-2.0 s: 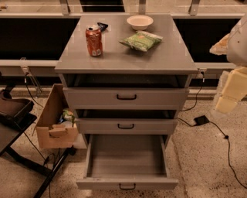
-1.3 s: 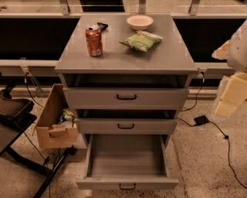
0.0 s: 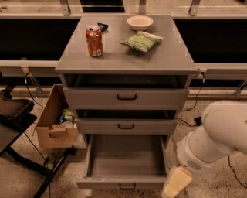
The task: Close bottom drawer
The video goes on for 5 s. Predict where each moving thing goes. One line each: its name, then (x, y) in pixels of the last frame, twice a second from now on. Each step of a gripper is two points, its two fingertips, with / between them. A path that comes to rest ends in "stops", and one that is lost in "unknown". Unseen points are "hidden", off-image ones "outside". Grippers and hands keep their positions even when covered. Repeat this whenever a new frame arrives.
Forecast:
robot gripper with yellow fingers: (162, 196)/(168, 196) (153, 196)/(159, 196) (146, 196)/(152, 196) (140, 196)/(145, 196) (134, 196)/(139, 196) (132, 196)/(137, 196) outside outside outside outside outside

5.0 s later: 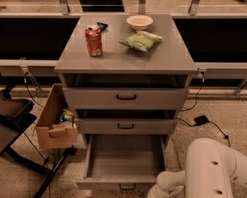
grey drawer with black handle: (127, 162) (127, 162) (127, 160) (127, 158) (127, 155) (126, 155) (126, 153) (126, 149) (126, 148) (126, 145) (126, 143)
robot gripper with yellow fingers: outside (140, 196)/(145, 196) (140, 194)/(145, 195) (140, 188)/(145, 190) (141, 182)/(146, 185) (140, 180)/(145, 183) (139, 175)/(144, 178) (139, 171)/(144, 174) (141, 166)/(146, 168) (141, 163)/(146, 165) (141, 156)/(147, 158)

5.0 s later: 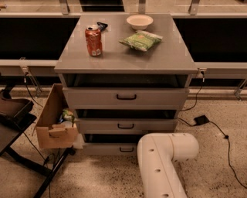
robot gripper with yellow fingers: (141, 156)/(147, 158) (141, 153)/(146, 155) (140, 152)/(146, 154) (140, 152)/(146, 154) (140, 152)/(146, 154) (140, 152)/(146, 154) (140, 152)/(146, 154) (142, 152)/(147, 154) (146, 153)/(151, 155) (150, 154)/(155, 156) (164, 157)/(170, 160)

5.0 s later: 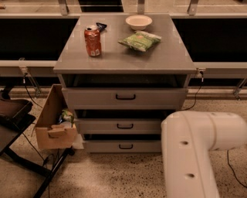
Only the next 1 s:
robot gripper with yellow fingers: (164, 157)/(170, 160) (186, 172)/(191, 175) (206, 195)/(212, 196)

